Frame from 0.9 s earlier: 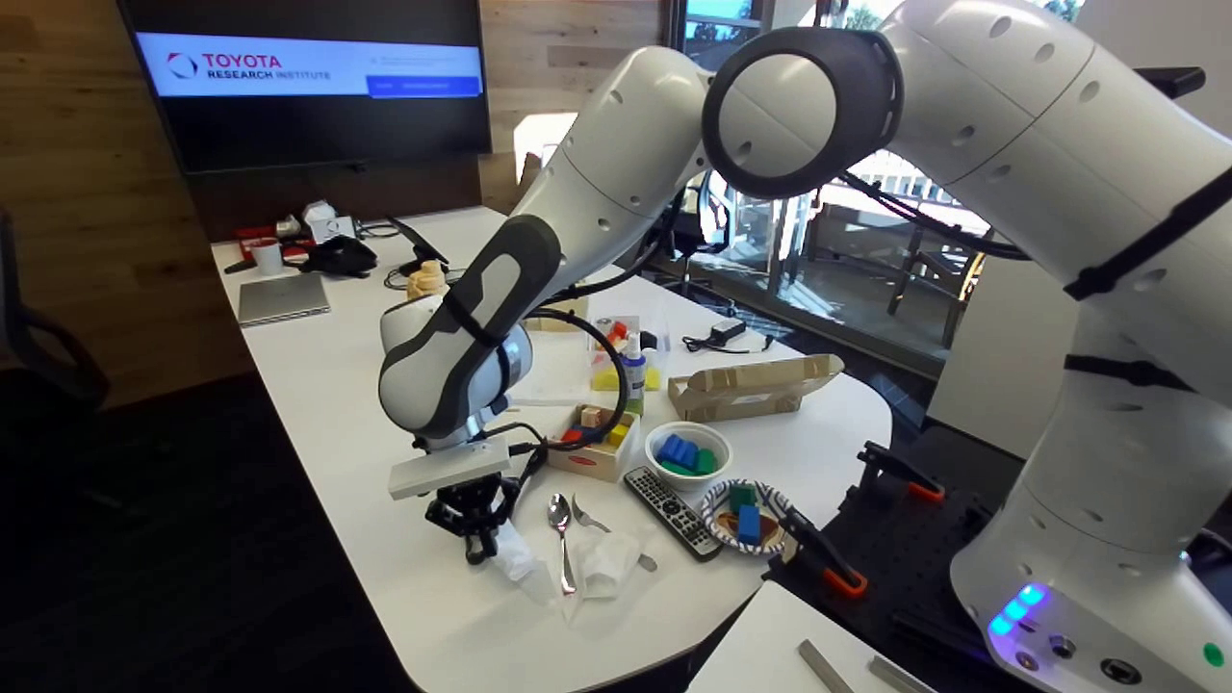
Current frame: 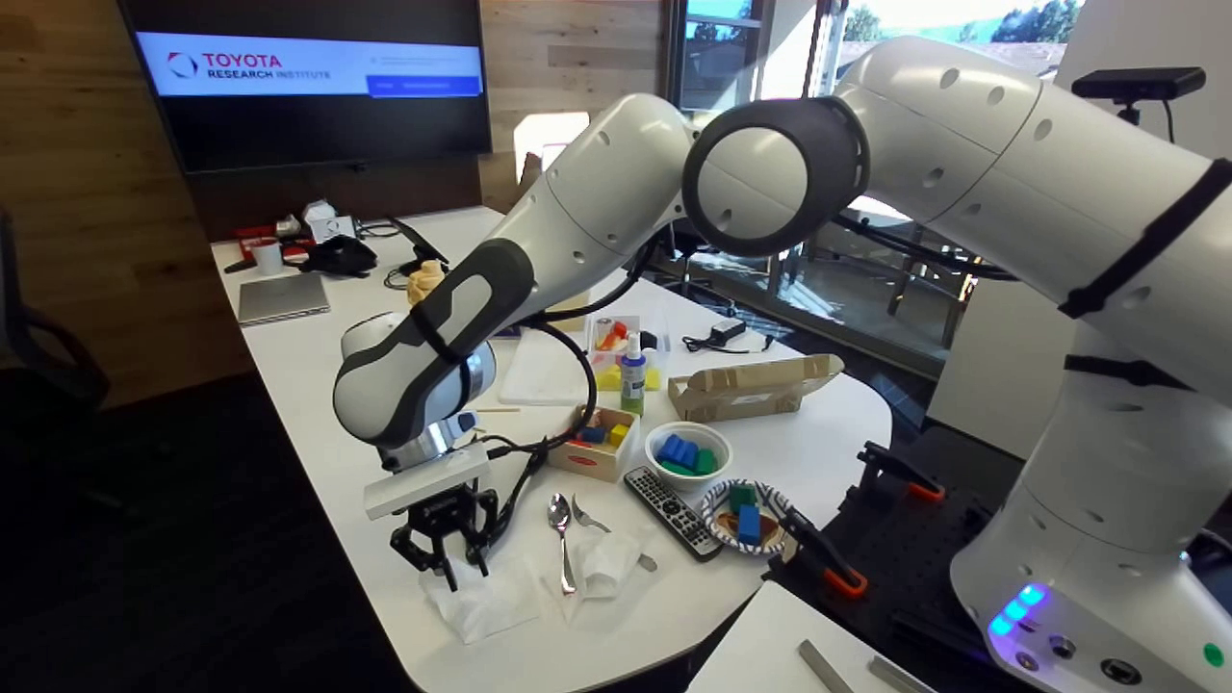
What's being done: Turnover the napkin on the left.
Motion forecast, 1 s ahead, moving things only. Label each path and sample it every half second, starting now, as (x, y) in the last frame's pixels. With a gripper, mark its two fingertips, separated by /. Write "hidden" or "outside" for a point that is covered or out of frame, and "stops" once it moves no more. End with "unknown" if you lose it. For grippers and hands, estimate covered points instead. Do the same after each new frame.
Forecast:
gripper: (482, 573)/(456, 585) (494, 555)/(434, 585) (492, 552)/(427, 584)

